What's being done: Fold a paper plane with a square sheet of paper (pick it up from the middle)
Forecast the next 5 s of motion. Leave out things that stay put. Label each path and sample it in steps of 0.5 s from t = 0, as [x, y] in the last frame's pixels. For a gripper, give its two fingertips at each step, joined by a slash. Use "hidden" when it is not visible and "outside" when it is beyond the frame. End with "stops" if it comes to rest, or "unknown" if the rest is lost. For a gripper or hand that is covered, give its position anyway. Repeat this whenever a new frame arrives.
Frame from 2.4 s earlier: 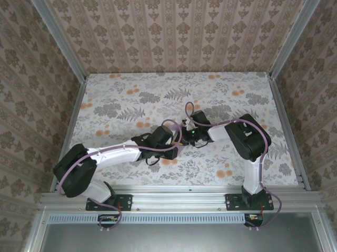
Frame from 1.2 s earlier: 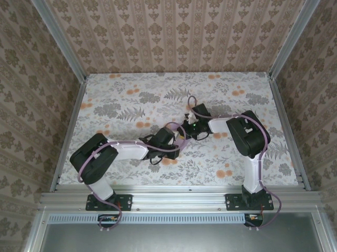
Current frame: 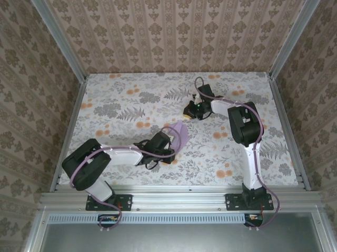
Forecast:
purple folded paper: [176, 138] [176, 140] [175, 142] [175, 142] [175, 143] [174, 143] [173, 143] [173, 142] [172, 142] [171, 141] [170, 137]
robot's left gripper: [172, 156]/[173, 156] [169, 159]/[172, 159] [165, 152]/[169, 153] [166, 149]/[171, 150] [168, 148]/[170, 148] [168, 149]/[169, 149] [166, 148]/[167, 148] [166, 147]/[166, 147] [164, 147]/[165, 147] [161, 148]/[166, 147] [153, 143]/[161, 141]
robot's right gripper: [184, 114]/[184, 115] [186, 119]/[189, 121] [177, 135]/[181, 137] [177, 135]/[182, 138] [176, 137]/[181, 139] [175, 138]/[180, 141] [172, 136]/[177, 139] [169, 136]/[174, 139] [167, 136]/[171, 139] [168, 138]/[169, 138] [168, 132]/[168, 132]

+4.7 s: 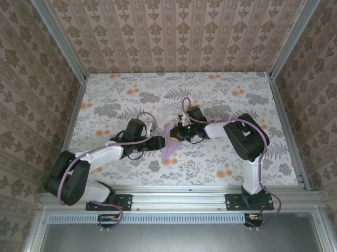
purple folded paper: [171, 141] [169, 131] [168, 122] [168, 121] [167, 121] [160, 114] [164, 120] [170, 130] [176, 138] stops
robot's left gripper: [158, 144]/[165, 143] [152, 141]/[161, 138] [155, 140]/[162, 134] [159, 135]/[161, 133] [160, 133]/[160, 133] [154, 130]/[155, 130] [148, 132]/[149, 132] [164, 143]/[165, 144] [174, 150]/[179, 156] [175, 142]/[184, 148] [147, 141]/[158, 142]
robot's right gripper: [168, 137]/[169, 137] [167, 126]/[167, 126] [166, 117]/[166, 117] [166, 117]/[166, 117] [167, 116]/[168, 118] [178, 116]/[180, 120] [191, 115]/[195, 120] [201, 117]/[205, 121] [200, 119]/[203, 124] [192, 125]/[195, 129] [175, 141]/[177, 142]

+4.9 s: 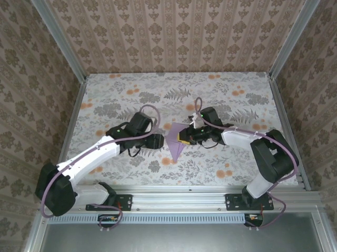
robot's left gripper: [150, 140]/[161, 141] [147, 142]/[158, 141] [149, 144]/[160, 143] [154, 147]/[164, 144] [164, 149]/[171, 146] [170, 145]/[174, 143] [171, 144]/[174, 142] [173, 143]/[174, 142] [178, 142]/[178, 142] [180, 144]/[181, 143] [181, 144]/[182, 144]
robot's right gripper: [177, 139]/[179, 140] [175, 144]/[176, 145] [180, 146]/[181, 147] [182, 148]/[183, 148] stops

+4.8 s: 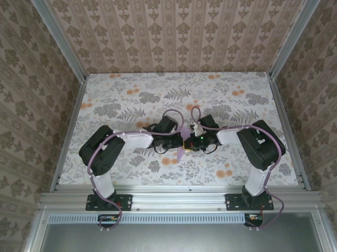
robot's right gripper: [183, 148]/[184, 148] [184, 148]/[186, 148] [185, 148]/[187, 149] [186, 149]/[186, 149] [186, 149]/[186, 149] [186, 149]/[186, 149] [185, 148]/[186, 148] [186, 148]/[187, 148] [186, 147]/[186, 148] [187, 146]/[187, 147] [190, 144]/[190, 144]

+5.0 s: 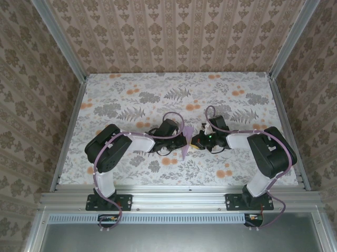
robot's left gripper: [185, 143]/[186, 143] [185, 143]/[186, 143] [186, 142]/[186, 142] [186, 143]/[187, 143] [186, 143]/[187, 143] [186, 142]/[192, 139] [187, 141]/[190, 140] [187, 142]/[189, 141] [187, 142]/[189, 141] stops
robot's right gripper: [190, 144]/[190, 144] [190, 146]/[190, 146] [189, 145]/[189, 146] [188, 145]/[188, 145] [188, 145]/[188, 145] [190, 144]/[190, 144] [195, 139]/[195, 139] [191, 135]/[191, 135] [191, 138]/[193, 140] stops

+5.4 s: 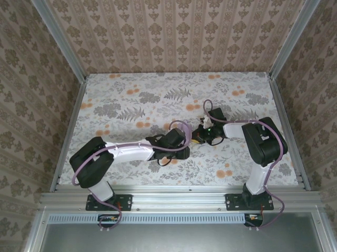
robot's left gripper: [180, 152]/[186, 153] [180, 155]/[184, 155] [180, 154]/[183, 155] [179, 154]/[181, 155] [178, 154]/[181, 155] [176, 154]/[180, 156] [178, 147]/[183, 149] [179, 145]/[180, 145] [181, 148]/[182, 148] [182, 148]/[183, 148] [180, 146]/[184, 146]

